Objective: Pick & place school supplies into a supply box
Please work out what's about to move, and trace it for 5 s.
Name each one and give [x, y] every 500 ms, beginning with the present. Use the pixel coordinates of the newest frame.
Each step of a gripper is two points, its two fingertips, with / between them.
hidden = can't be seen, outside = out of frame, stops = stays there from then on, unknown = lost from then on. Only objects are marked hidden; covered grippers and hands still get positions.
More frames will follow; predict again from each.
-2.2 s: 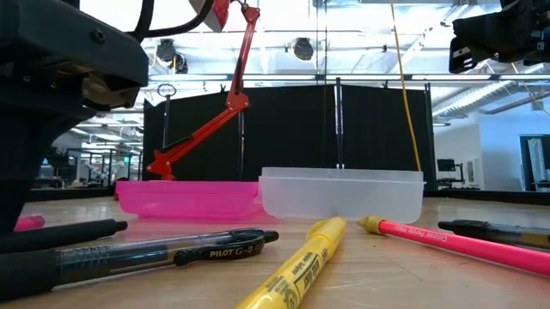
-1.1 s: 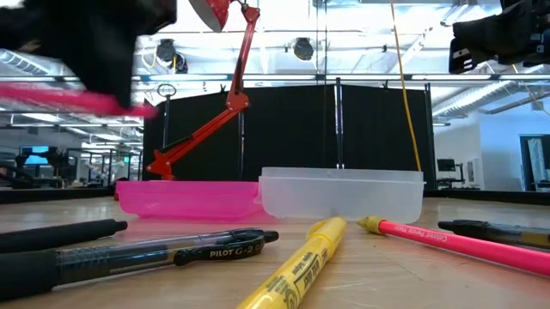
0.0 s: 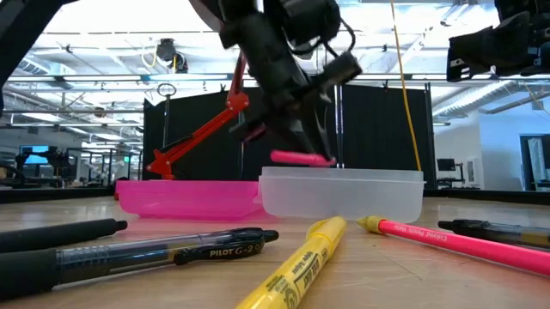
robot's left gripper: [322, 166]/[328, 163] [318, 185]/[325, 182] [313, 188]/[333, 180] [287, 70]/[301, 56] [177, 33]/[177, 32] [150, 43]/[149, 43] [126, 63]/[126, 63] [127, 69]/[126, 69] [130, 62]/[128, 61] [141, 47]/[141, 47] [141, 44]/[141, 44]
robot's right gripper: [454, 44]/[454, 44] [454, 45]/[454, 45] [454, 44]/[454, 44] [454, 45]/[454, 45] [453, 35]/[453, 35] [453, 30]/[453, 30] [454, 20]/[454, 20] [430, 42]/[430, 42] [428, 65]/[428, 65] [399, 30]/[399, 30] outside

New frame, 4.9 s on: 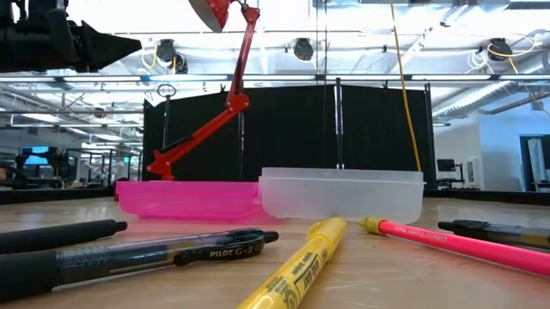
black gel pen with clear barrel: [510, 234] [510, 234] [510, 234] [510, 234] [513, 232] [511, 212] [495, 168] [471, 136] [409, 149] [347, 163] hidden
translucent supply box with pink lid: [275, 196] [275, 196] [275, 196] [275, 196] [275, 196] [270, 196] [257, 196] [247, 196] stops
robot's right gripper: [425, 6]/[425, 6] outside outside outside outside outside outside [471, 112]/[478, 118] [320, 144]/[324, 148] [315, 184]/[319, 187] [296, 178]/[307, 189]

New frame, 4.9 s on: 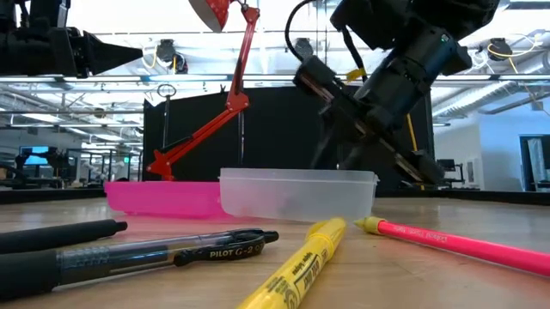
translucent supply box with pink lid: [247, 196] [247, 196] [247, 196] [247, 196] [247, 196] [247, 196] [247, 196] [247, 196] [246, 194] [257, 194] [268, 196]
robot's left gripper: [143, 53]/[143, 53] [143, 53]/[143, 53] [143, 54]/[143, 53] [141, 85]/[140, 83] [153, 131]/[153, 131] [152, 149]/[151, 148] [162, 150]/[160, 150] [172, 153]/[170, 153] [160, 174]/[155, 176] [158, 219]/[155, 222] [179, 203]/[177, 204]
robot's right gripper: [305, 187]/[316, 196] [278, 152]/[286, 163] [296, 149]/[296, 149] [357, 64]/[357, 64] [389, 86]/[389, 86] [409, 67]/[409, 67] [403, 66]/[403, 66] [402, 71]/[402, 71] stops

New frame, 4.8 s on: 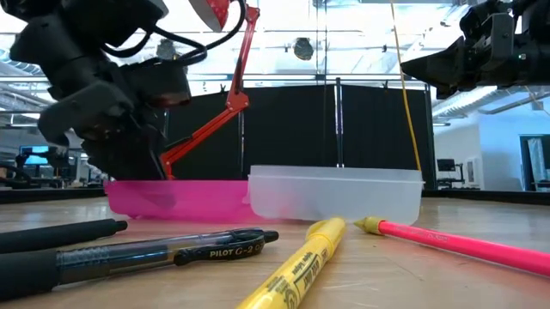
robot's left gripper: [174, 209]/[171, 210] [211, 171]/[210, 173] [286, 115]/[281, 117] [427, 134]/[431, 139] [397, 181]/[399, 186] [402, 180]/[405, 184] [405, 149]/[404, 152] [166, 46]/[163, 46] outside [110, 32]/[110, 31] [74, 127]/[74, 127]
robot's right gripper: [402, 68]/[402, 68] [400, 75]/[400, 75] [399, 77]/[399, 77] [398, 82]/[398, 82] [398, 83]/[398, 83] [399, 88]/[399, 88] [399, 89]/[399, 89] [399, 93]/[399, 93] [398, 87]/[398, 87] [397, 79]/[397, 79] [398, 80]/[398, 80]

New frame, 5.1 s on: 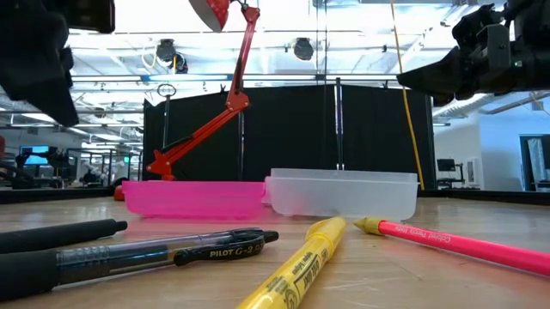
solid black pen: [48, 237] [48, 237] [48, 237] [48, 237] [48, 237] [118, 183] [206, 116] [294, 49] [334, 102] [339, 146] hidden
robot's left gripper: [74, 124]/[73, 123] [42, 144]/[42, 144] outside outside outside outside outside [262, 41]/[267, 36] [345, 106]/[349, 102] [350, 165]/[354, 163] [346, 175]/[350, 172]
robot's right gripper: [398, 80]/[398, 80] [414, 60]/[414, 60] [414, 71]/[414, 71] [414, 67]/[414, 67] [413, 69]/[413, 69] [413, 70]/[413, 70] [414, 75]/[414, 75] [414, 78]/[414, 78] [415, 85]/[415, 85] [416, 89]/[416, 89] [416, 90]/[416, 90]

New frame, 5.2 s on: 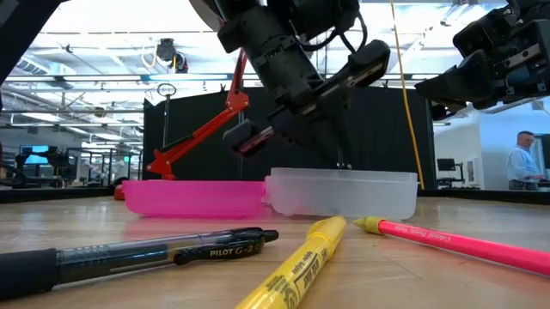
robot's left gripper: [346, 175]/[356, 169] [370, 149]/[386, 134] outside [160, 19]/[160, 19] [151, 78]/[151, 76] [126, 19]/[125, 18] [125, 60]/[125, 60] [117, 55]/[116, 55] [130, 58]/[128, 57] [130, 47]/[129, 47] [130, 46]/[128, 44]
robot's right gripper: [416, 90]/[416, 90] [415, 85]/[415, 85] [415, 83]/[415, 83] [415, 82]/[415, 82] [413, 73]/[413, 73] [412, 55]/[412, 55] [413, 60]/[413, 60] [404, 96]/[404, 96] [385, 28]/[385, 28] [385, 49]/[385, 49] [374, 187]/[374, 187]

